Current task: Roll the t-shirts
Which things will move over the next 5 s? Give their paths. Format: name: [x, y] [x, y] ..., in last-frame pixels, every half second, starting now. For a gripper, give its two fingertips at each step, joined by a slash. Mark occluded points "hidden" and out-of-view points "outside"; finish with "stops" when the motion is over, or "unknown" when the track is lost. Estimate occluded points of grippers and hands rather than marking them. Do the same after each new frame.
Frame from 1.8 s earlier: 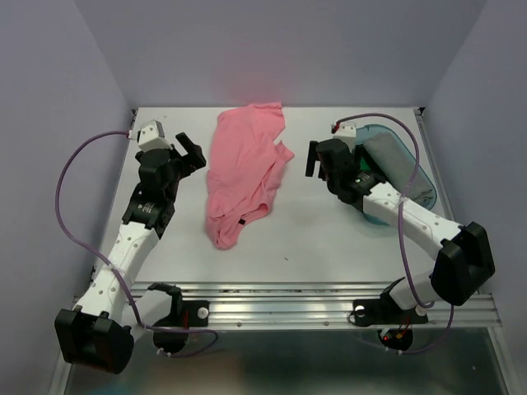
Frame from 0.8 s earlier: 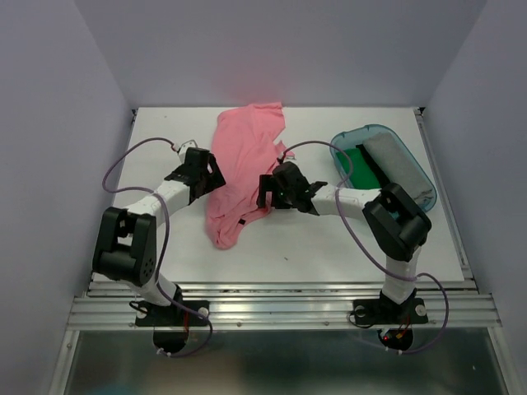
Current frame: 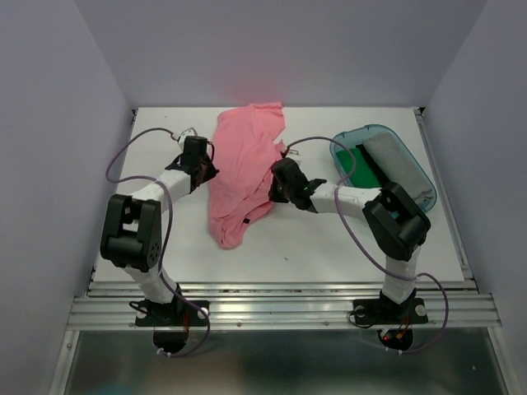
pink t-shirt: [245, 169] [250, 167] [265, 168] [276, 168] [276, 168] [271, 158] [249, 120] [253, 127] [261, 161] [268, 191] [268, 191]
robot's left gripper: [211, 172]/[211, 172] [213, 153]/[213, 153] [231, 176]/[242, 174] [211, 147]/[231, 140] [234, 152]/[236, 151] [234, 147]/[234, 147] [196, 78]/[196, 78] [167, 79]/[167, 79] [213, 126]/[215, 126] [198, 136]/[210, 132] [218, 184]/[235, 179]
robot's right gripper: [270, 193]/[270, 193] [277, 176]/[277, 176] [306, 184]/[306, 184] [281, 177]/[304, 177] [274, 204]/[287, 203] [279, 193]/[279, 193] [316, 78]/[316, 78] [359, 70]/[359, 70] [314, 65]/[314, 65] [287, 135]/[307, 134] [285, 206]/[308, 206]

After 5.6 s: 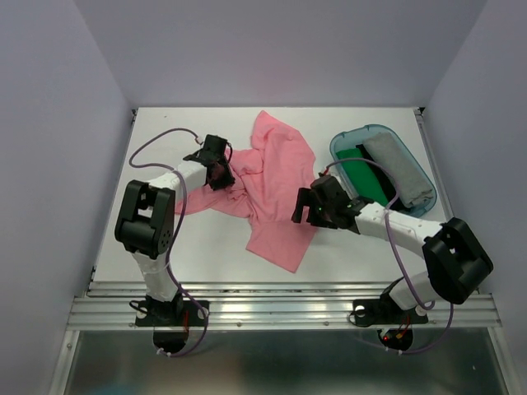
pink t-shirt: [268, 191] [267, 188] [268, 183] stops
blue plastic bin: [383, 174] [383, 174] [383, 174] [383, 174] [383, 174] [383, 174] [383, 174] [384, 173] [391, 170] [395, 169] [396, 169]
robot's left gripper: [227, 186]/[231, 184] [218, 157]/[218, 157] [163, 131]/[178, 122] [173, 166]/[181, 162] [188, 190]/[206, 188] [189, 194]/[202, 194] [189, 181]/[189, 181] [181, 170]/[181, 170] [184, 171]/[184, 171] [182, 172]/[182, 172] [182, 190]/[201, 187]
robot's right gripper: [293, 218]/[316, 222] [304, 230]/[306, 230] [314, 218]/[314, 218] [312, 209]/[328, 213] [309, 208]/[327, 212] [308, 208]/[327, 213] [316, 210]/[335, 215] [329, 183]/[333, 183] [349, 175]/[352, 176] [350, 174]/[355, 175] [313, 190]/[329, 193]

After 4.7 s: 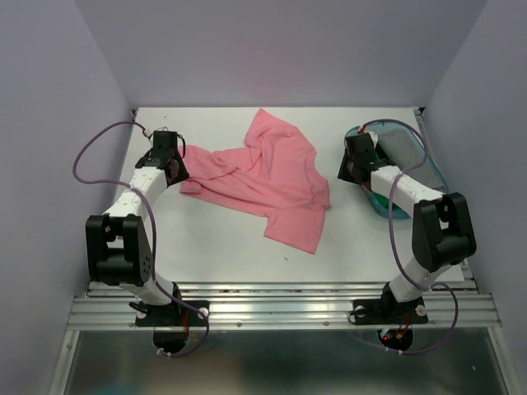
pink t-shirt: [268, 179] [268, 179] [268, 179] [268, 179] [268, 179] [268, 179] [265, 163] [266, 156] [266, 158] [265, 166] [264, 170]
robot's left gripper: [173, 180]/[182, 177] [186, 195]/[203, 193] [192, 195]/[192, 195] [189, 183]/[189, 183] [192, 181]/[192, 181] [190, 178]/[190, 178] [188, 158]/[188, 158] [148, 107]/[148, 107] [166, 215]/[184, 199] [173, 205]/[188, 197] [185, 199]/[199, 198]
robot's right gripper: [342, 174]/[349, 176] [317, 201]/[333, 204] [336, 183]/[353, 187] [351, 177]/[367, 182] [314, 202]/[334, 205] [306, 235]/[319, 238] [320, 169]/[320, 169] [351, 114]/[351, 114] [336, 210]/[353, 218] [335, 200]/[352, 209] [334, 200]/[350, 209]

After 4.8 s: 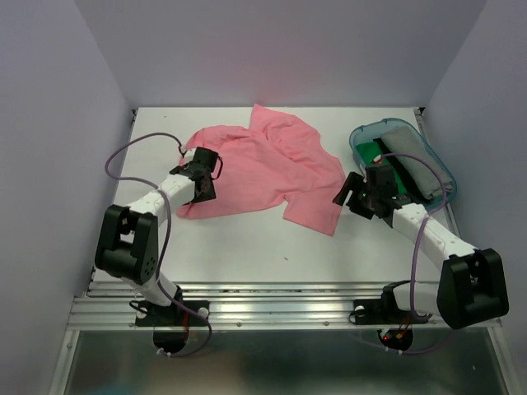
robot's left gripper: [188, 200]/[203, 197] [185, 203]/[195, 202] [185, 204]/[194, 204] [187, 202]/[187, 202] [164, 206]/[174, 199] [163, 205]/[169, 199] [171, 220]/[178, 213] [170, 221]/[177, 214] [172, 213]/[173, 212] [173, 209]/[173, 209] [172, 204]/[172, 204]
robot's right gripper: [334, 200]/[351, 209] [334, 200]/[350, 208] [333, 200]/[350, 208] [333, 200]/[350, 208] [333, 200]/[350, 208] [333, 199]/[350, 207] [331, 199]/[347, 207] [331, 199]/[347, 207] [330, 199]/[347, 208] [321, 227]/[336, 236] [327, 225]/[327, 225]

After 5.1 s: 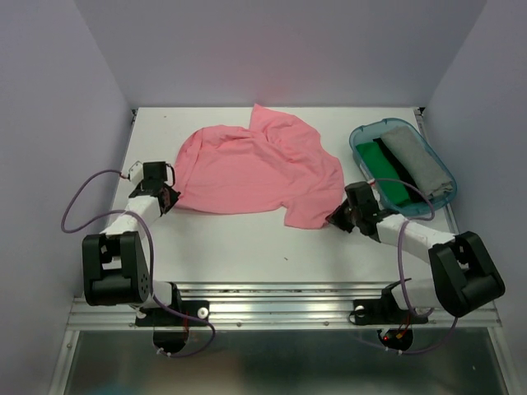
pink t-shirt: [263, 170] [263, 171] [263, 172] [263, 172] [262, 159] [257, 127] [284, 131] [284, 166] [252, 208] [246, 220] [245, 208]
robot's left gripper: [171, 201]/[171, 201] [173, 199]/[173, 199] [176, 208]/[176, 208] [176, 208]/[176, 208] [175, 202]/[175, 202] [148, 95]/[148, 95] [133, 78]/[133, 78] [78, 89]/[78, 89] [108, 72]/[108, 72] [174, 123]/[174, 123] [180, 117]/[180, 117]
robot's right gripper: [328, 217]/[328, 217] [338, 208]/[341, 210] [329, 226]/[345, 238] [322, 222]/[328, 229] [326, 205]/[326, 205] [365, 81]/[365, 81] [409, 38]/[409, 38] [497, 40]/[497, 40] [394, 87]/[394, 87] [332, 140]/[332, 140] [329, 134]/[329, 134]

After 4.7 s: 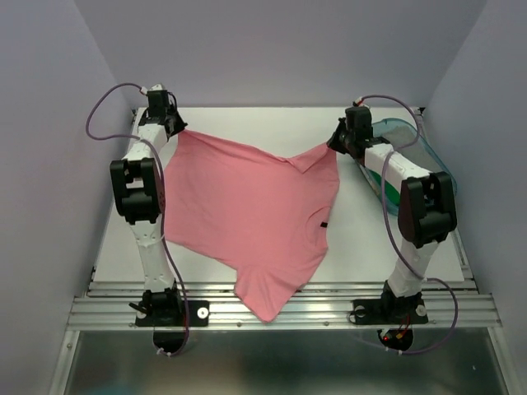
robot's left gripper: [181, 127]/[181, 127] [175, 117]/[175, 117] [175, 120]/[175, 120] [172, 124]/[172, 124] [170, 130]/[170, 130] [168, 136]/[168, 136] [165, 143]/[165, 143] [162, 149]/[162, 149] [151, 158]/[166, 151] [172, 149]/[187, 143] [172, 153]/[187, 147]
robot's right gripper: [330, 141]/[330, 141] [327, 136]/[327, 136] [316, 156]/[316, 156] [311, 168]/[311, 168] [310, 172]/[310, 172] [309, 181]/[309, 181] [312, 189]/[312, 189] [311, 200]/[311, 200] [309, 221]/[322, 225] [290, 206]/[302, 207] [289, 218]/[296, 216]

